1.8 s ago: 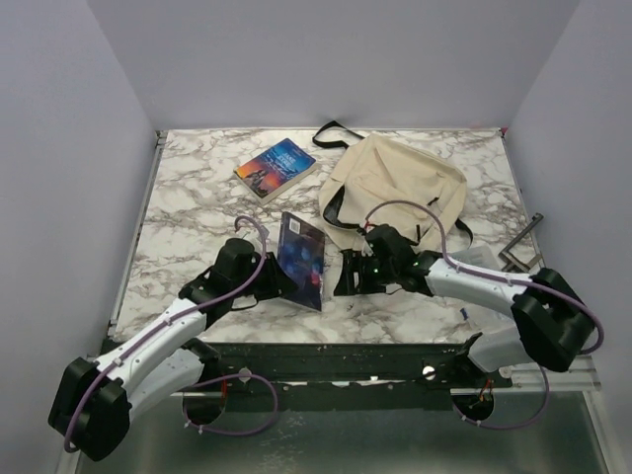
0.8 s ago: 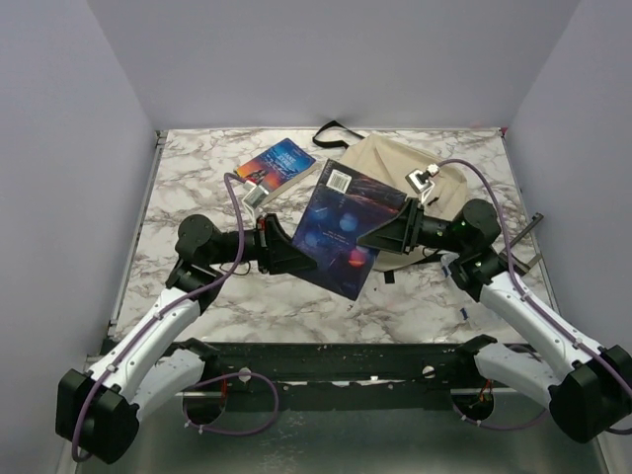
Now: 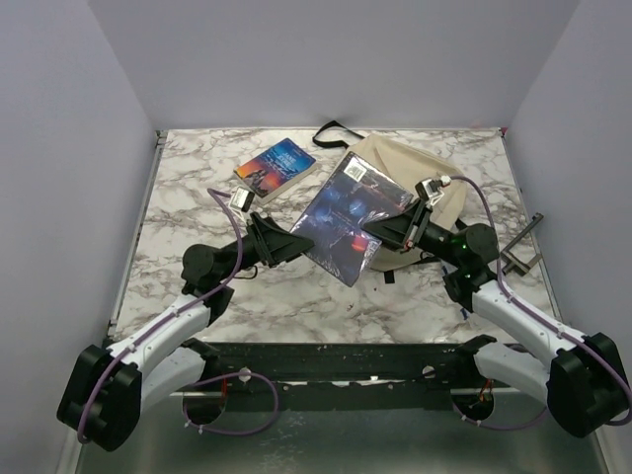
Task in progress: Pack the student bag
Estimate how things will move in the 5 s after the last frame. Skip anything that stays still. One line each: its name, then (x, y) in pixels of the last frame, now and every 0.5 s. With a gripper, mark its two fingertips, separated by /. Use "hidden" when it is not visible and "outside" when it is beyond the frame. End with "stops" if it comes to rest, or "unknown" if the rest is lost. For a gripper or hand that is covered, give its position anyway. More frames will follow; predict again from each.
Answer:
dark blue book with barcode: (351, 217) (354, 199) (343, 199) (257, 199) (240, 224) (246, 229) (286, 241) (325, 240) (350, 224) (364, 211) (375, 211)
robot's left gripper: (319, 240)/(314, 239) (330, 221)/(329, 218) (322, 214)/(323, 213) (248, 214)/(253, 214) (231, 234)/(236, 233) (235, 238)/(240, 237) (266, 247)/(270, 245) (314, 241)/(316, 237) (326, 228)/(327, 224) (360, 214)/(362, 210) (364, 220)/(371, 208)
robot's right gripper: (364, 224)/(362, 226) (363, 209)/(363, 211) (362, 210)/(368, 217) (357, 224)/(387, 220) (354, 240)/(382, 220) (371, 233)/(388, 218) (388, 200)/(388, 200) (397, 187)/(397, 187) (389, 182)/(389, 182) (386, 181)/(386, 181) (390, 185)/(390, 185)

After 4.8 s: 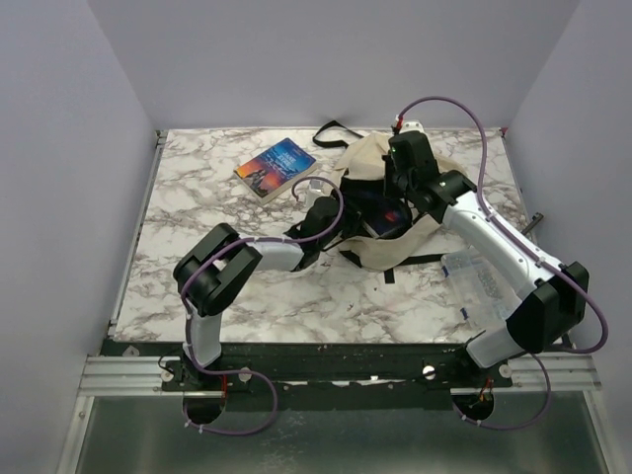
colourful Jane Eyre book: (275, 169) (275, 169) (275, 169) (275, 169) (275, 169) (275, 169) (276, 169) (277, 170) (278, 171) (279, 182) (280, 205)
robot's left gripper: (369, 212)/(374, 201) (366, 220)/(368, 217) (382, 200)/(388, 191) (372, 215)/(381, 204) (295, 233)/(302, 225) (253, 202)/(267, 184) (257, 178)/(286, 185) (254, 178)/(271, 190) (262, 183)/(266, 185) (267, 193)/(267, 193) (272, 219)/(272, 219)
robot's right gripper: (389, 183)/(389, 183) (390, 185)/(390, 185) (390, 184)/(390, 184) (389, 188)/(389, 188) (385, 215)/(385, 215) (366, 255)/(381, 252) (366, 245)/(386, 241) (369, 242)/(389, 237) (369, 239)/(389, 234) (367, 238)/(387, 234) (352, 237)/(370, 236)

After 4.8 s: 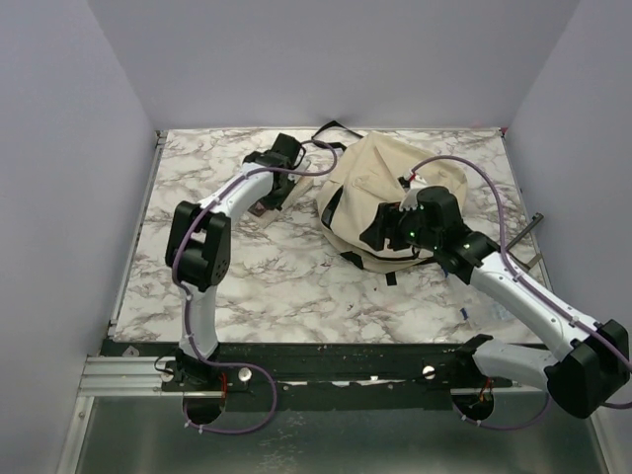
colourful Jane Eyre book: (279, 191) (281, 222) (283, 253) (281, 257) (279, 256) (278, 256) (276, 257) (276, 257) (275, 258) (277, 260) (281, 266)
robot's left gripper: (268, 208)/(268, 208) (287, 250)/(287, 250) (295, 267)/(296, 267) (278, 253)/(295, 259) (265, 257)/(284, 260) (259, 285)/(278, 271) (270, 301)/(279, 280) (249, 253)/(273, 237) (237, 260)/(263, 244) (252, 271)/(273, 254) (254, 281)/(275, 263)
robot's right gripper: (361, 236)/(381, 232) (334, 244)/(351, 243) (306, 250)/(323, 259) (303, 253)/(320, 261) (302, 265)/(308, 268) (300, 266)/(300, 266) (292, 255)/(292, 255) (287, 255)/(305, 264) (289, 268)/(307, 274) (296, 271)/(304, 274) (301, 275)/(304, 277)

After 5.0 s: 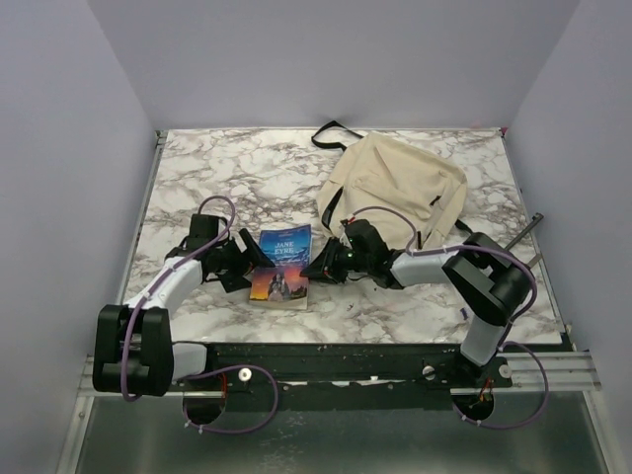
colourful Jane Eyre book: (281, 267) (278, 267) (275, 268) (275, 268) (279, 268) (282, 268) (282, 268) (284, 255) (281, 243) (280, 236) (290, 234)
robot's left gripper: (254, 281)/(275, 264) (240, 281)/(260, 257) (247, 295)/(264, 270) (237, 267)/(263, 250) (253, 281)/(275, 261) (258, 284)/(279, 264) (257, 284)/(278, 264) (236, 257)/(261, 241) (248, 271)/(260, 243) (256, 255)/(267, 234) (266, 241)/(269, 237)
robot's right gripper: (301, 275)/(304, 277) (296, 263)/(296, 263) (294, 260)/(302, 268) (293, 266)/(312, 276) (290, 269)/(305, 278) (292, 265)/(304, 274) (299, 271)/(299, 271) (303, 258)/(304, 260) (298, 236)/(298, 238) (298, 237)/(298, 239) (306, 246)/(309, 259)

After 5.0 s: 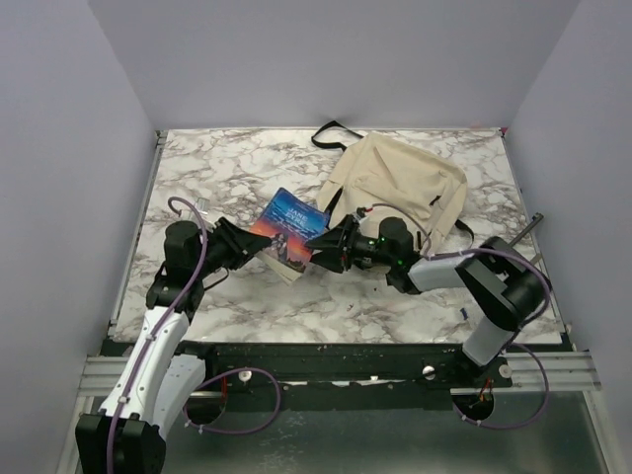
colourful Jane Eyre book: (289, 233) (306, 257) (323, 281) (322, 288) (318, 289) (325, 275) (327, 256) (290, 246) (255, 250) (251, 255) (274, 250)
robot's left gripper: (265, 241)/(269, 237) (291, 242)/(295, 244) (305, 267)/(307, 273) (299, 273)/(300, 281) (303, 261)/(303, 267) (300, 247)/(301, 251) (302, 255)/(302, 255) (268, 234)/(273, 233) (233, 253)/(240, 251) (234, 254)/(241, 251) (259, 251)/(265, 247)
robot's right gripper: (306, 245)/(308, 258) (336, 215)/(364, 204) (332, 262)/(340, 237) (351, 301)/(351, 280) (349, 291)/(347, 286) (357, 264)/(355, 262) (355, 257)/(354, 256) (363, 217)/(385, 216) (355, 260)/(380, 244) (376, 241)/(382, 236) (376, 212)/(376, 212)

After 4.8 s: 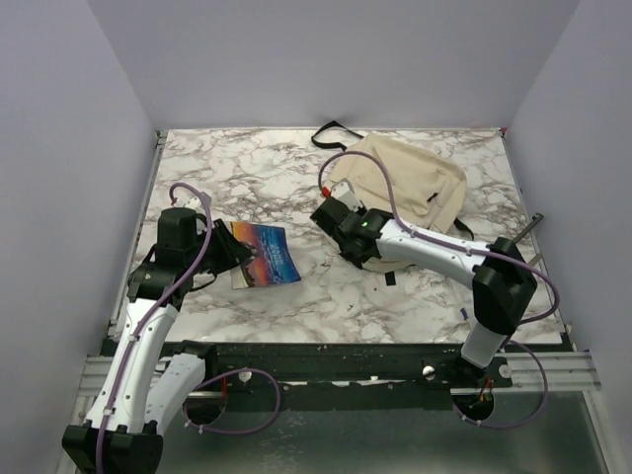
colourful Jane Eyre book: (264, 255) (294, 241) (319, 228) (321, 223) (330, 216) (359, 209) hidden (363, 209) hidden hidden hidden
beige backpack: (392, 199) (384, 205) (378, 210) (376, 210) stops
robot's left gripper: (245, 254)/(251, 251) (278, 239)/(281, 235) (295, 229)/(297, 224) (314, 219)/(316, 214) (309, 220)/(311, 215) (370, 210)/(373, 206) (352, 228)/(368, 210) (324, 246)/(343, 241) (327, 260)/(343, 263) (328, 269)/(339, 279) (321, 270)/(334, 284)
robot's right gripper: (375, 229)/(375, 229) (365, 204)/(365, 204) (352, 205)/(352, 205) (356, 202)/(356, 202) (357, 200)/(357, 200) (355, 206)/(355, 206) (359, 207)/(359, 207) (341, 220)/(369, 219) (378, 244)/(393, 247) (377, 245)/(385, 246) (357, 265)/(357, 265)

